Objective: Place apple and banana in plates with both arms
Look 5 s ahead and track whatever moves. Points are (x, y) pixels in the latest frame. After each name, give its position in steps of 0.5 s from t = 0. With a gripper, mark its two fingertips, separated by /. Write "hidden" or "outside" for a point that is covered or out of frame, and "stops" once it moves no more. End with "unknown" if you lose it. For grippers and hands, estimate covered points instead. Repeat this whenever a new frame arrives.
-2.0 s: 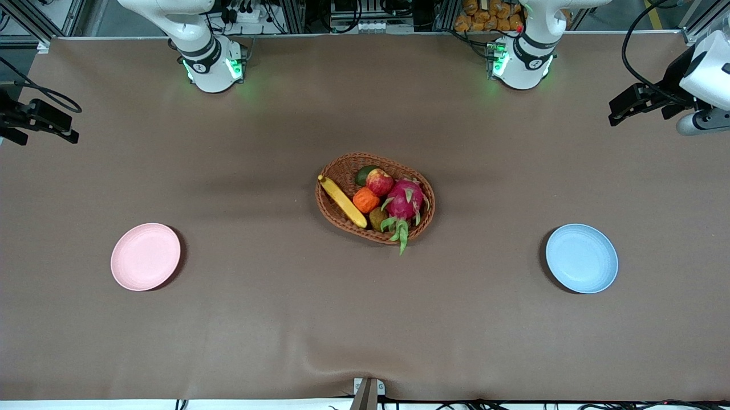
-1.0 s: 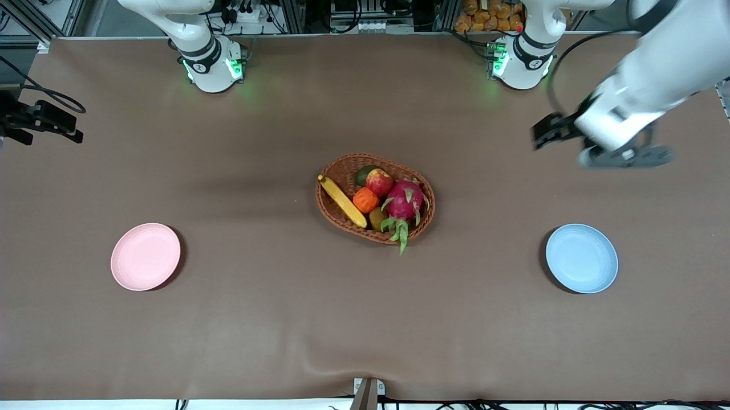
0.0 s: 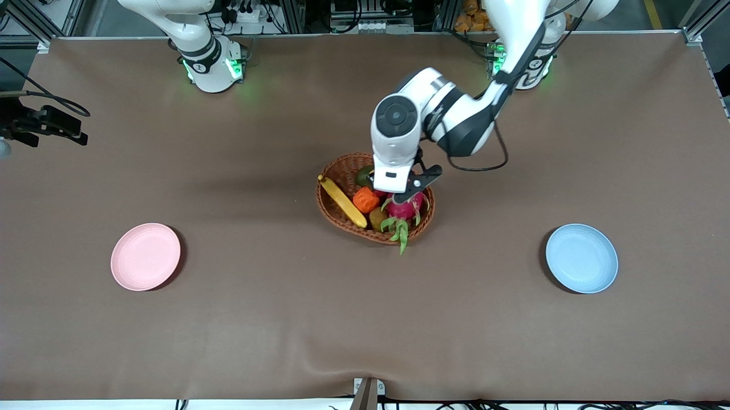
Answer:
red apple: (380, 182) (380, 182) hidden hidden hidden hidden hidden (471, 183) (540, 208) hidden hidden
robot's left gripper: (381, 186)/(407, 166) (377, 194)/(398, 171) (371, 194)/(391, 170) (372, 195)/(391, 171) (371, 197)/(390, 173) (374, 195)/(387, 178) (382, 189)/(397, 172) (468, 200)/(489, 187) (542, 235)/(565, 227) (569, 256)/(594, 252) (591, 261)/(616, 261)
robot's right gripper: (39, 143)/(85, 141) (42, 143)/(86, 142) (43, 143)/(88, 142) (86, 146)/(123, 143) (116, 148)/(149, 143) (186, 166)/(214, 160) (231, 174)/(259, 167) (262, 175)/(290, 164) (288, 177)/(316, 162) (304, 188)/(331, 171) (307, 190)/(332, 172)

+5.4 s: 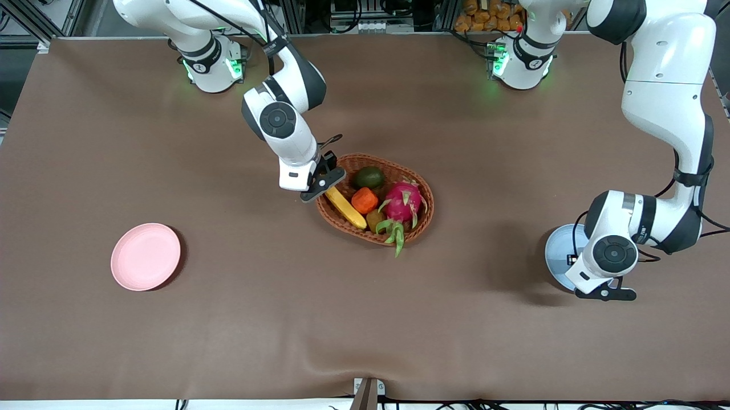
yellow banana: (342, 202) (340, 203) (338, 203) (312, 210) (267, 220) (219, 230) (164, 236) (146, 241) (150, 246) stops
robot's left gripper: (583, 262)/(611, 262) (575, 268)/(612, 267) (586, 256)/(627, 251) (598, 212)/(641, 204) (609, 176)/(655, 167) (622, 158)/(671, 152) (623, 128)/(674, 121) (615, 117)/(665, 112) stops
robot's right gripper: (313, 187)/(328, 176) (315, 185)/(328, 176) (320, 182)/(324, 179) (298, 176)/(304, 173) (263, 184)/(269, 181) (199, 195)/(205, 193) (138, 202)/(144, 200) (119, 211)/(125, 210) (122, 217)/(128, 215) (106, 224)/(130, 217) (101, 225)/(132, 212)

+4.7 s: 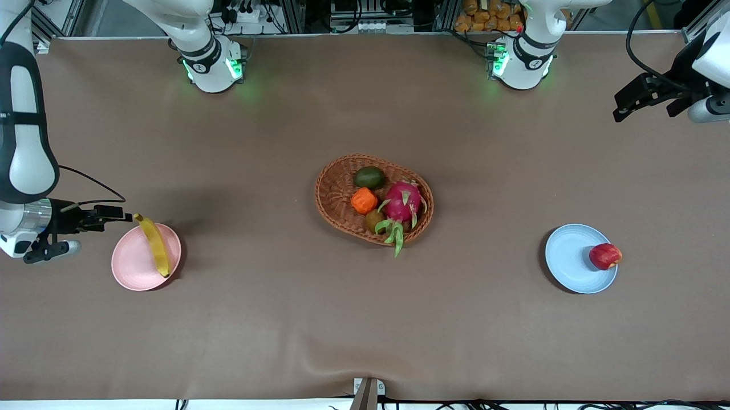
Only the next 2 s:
robot's left gripper: (617, 118)/(667, 113) (623, 119)/(673, 113) (628, 119)/(678, 112) (631, 118)/(681, 111) (634, 118)/(684, 112)
robot's right gripper: (104, 227)/(130, 218) (102, 215)/(136, 204) (101, 189)/(140, 182) (53, 155)/(96, 153) (33, 144)/(80, 144)

